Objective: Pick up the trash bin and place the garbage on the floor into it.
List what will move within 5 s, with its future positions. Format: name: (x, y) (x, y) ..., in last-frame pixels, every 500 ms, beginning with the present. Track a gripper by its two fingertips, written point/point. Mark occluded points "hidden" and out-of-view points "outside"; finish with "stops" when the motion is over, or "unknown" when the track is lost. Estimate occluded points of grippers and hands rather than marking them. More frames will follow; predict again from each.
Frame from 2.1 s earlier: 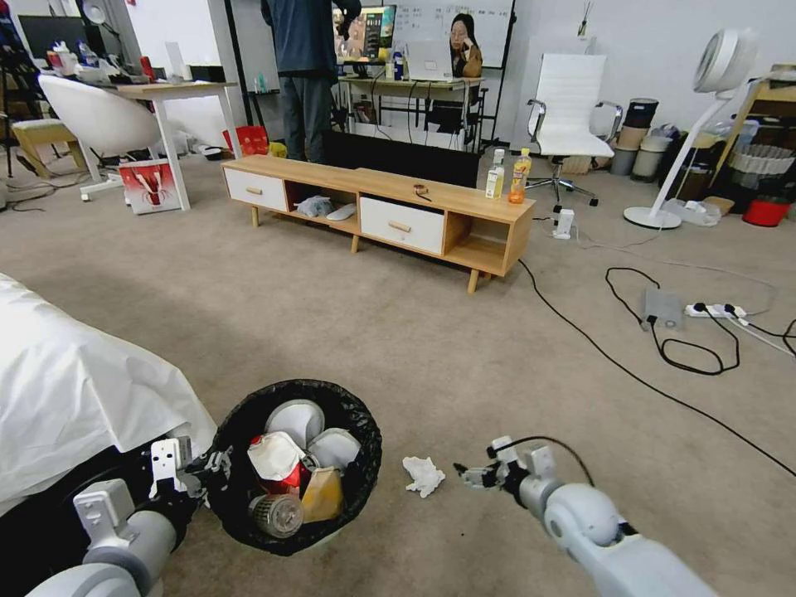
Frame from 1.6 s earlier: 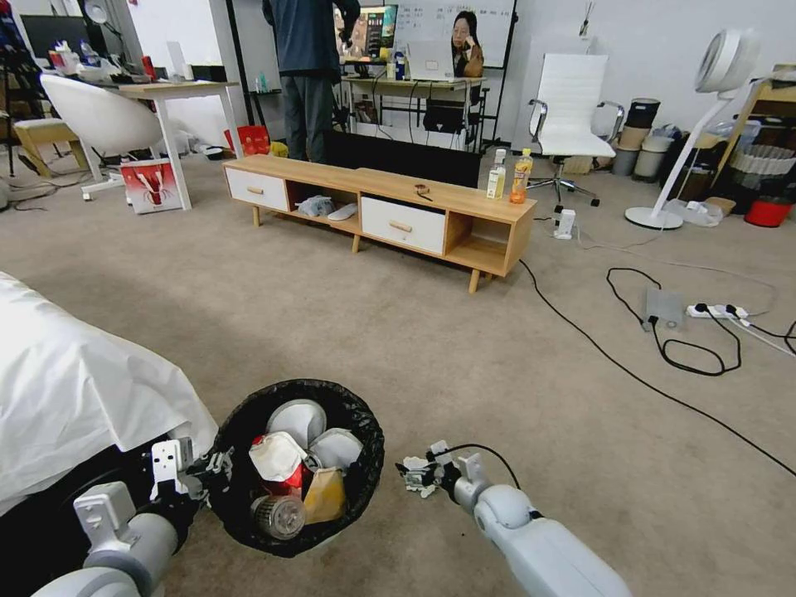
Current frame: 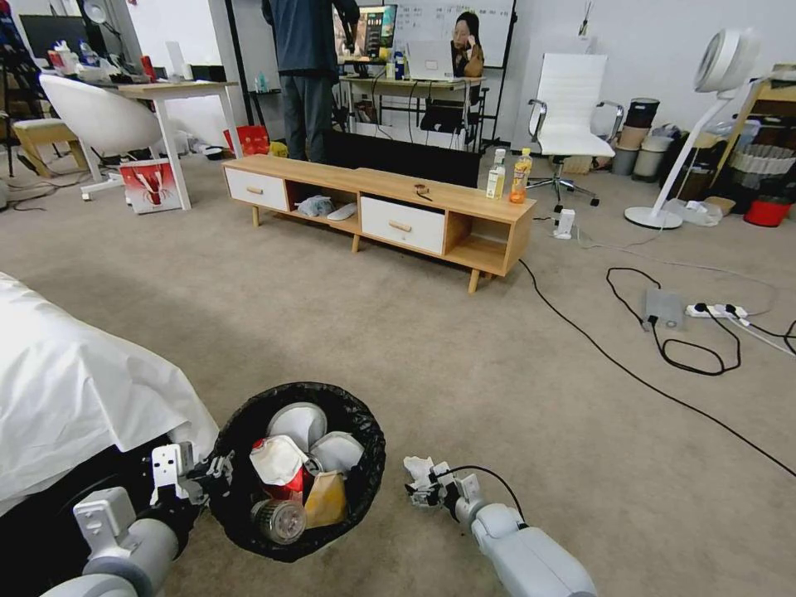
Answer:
crumpled white tissue: (423, 475) (423, 475) (422, 469) (416, 420) (393, 399) (358, 396) (324, 393) (310, 400) (311, 410) (314, 411) (324, 428)
robot's left gripper: (231, 445)/(234, 444) (232, 446)/(235, 445) (233, 445)/(236, 444) (233, 445)/(236, 445) (232, 445)/(235, 444) (235, 448)/(237, 447) (239, 447)/(242, 447) stops
robot's right gripper: (439, 471)/(408, 488) (441, 473)/(415, 487) (432, 472)/(424, 477) (423, 448)/(422, 448) (427, 340)/(427, 340) (364, 297)/(363, 298) (315, 368)/(314, 369) (311, 399)/(310, 399) (315, 412)/(315, 413) (323, 402)/(306, 428) (332, 404)/(298, 449)

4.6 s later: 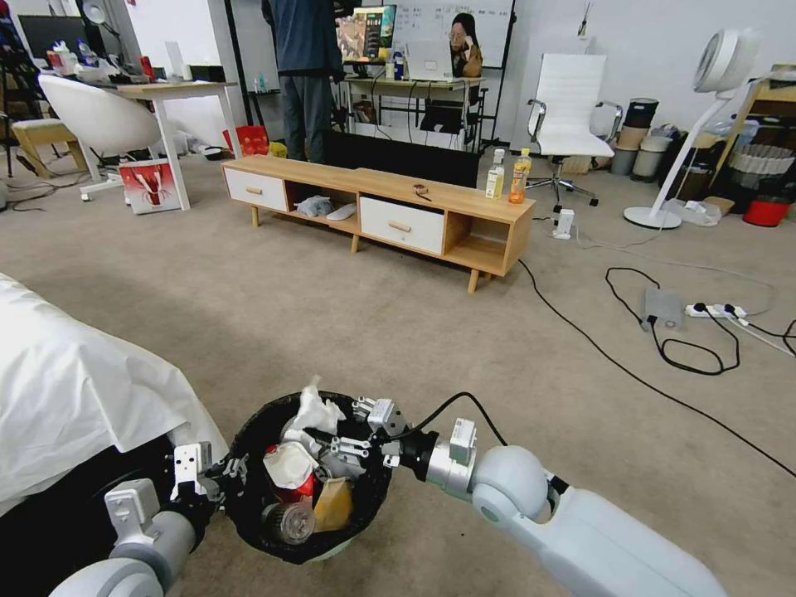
trash bin with black liner: (308, 478) (307, 476) (305, 474) (301, 466) (297, 460) (298, 458) stops
crumpled white tissue: (315, 410) (326, 433) (336, 448) (334, 439) (331, 433) stops
robot's left gripper: (246, 449)/(248, 448) (244, 448)/(247, 447) (243, 446)/(245, 446) (236, 439)/(239, 438) (232, 432)/(235, 431) (234, 430)/(237, 430) (234, 430)/(237, 429) (236, 429)/(239, 428) stops
robot's right gripper: (325, 403)/(306, 432) (333, 407)/(298, 452) (335, 406)/(300, 452) (398, 269)/(353, 310) (566, 298)/(513, 318) (617, 335)/(561, 346) (619, 342)/(563, 350) (616, 343)/(559, 351) (611, 349)/(555, 355) (613, 365)/(555, 370) (625, 377)/(564, 378)

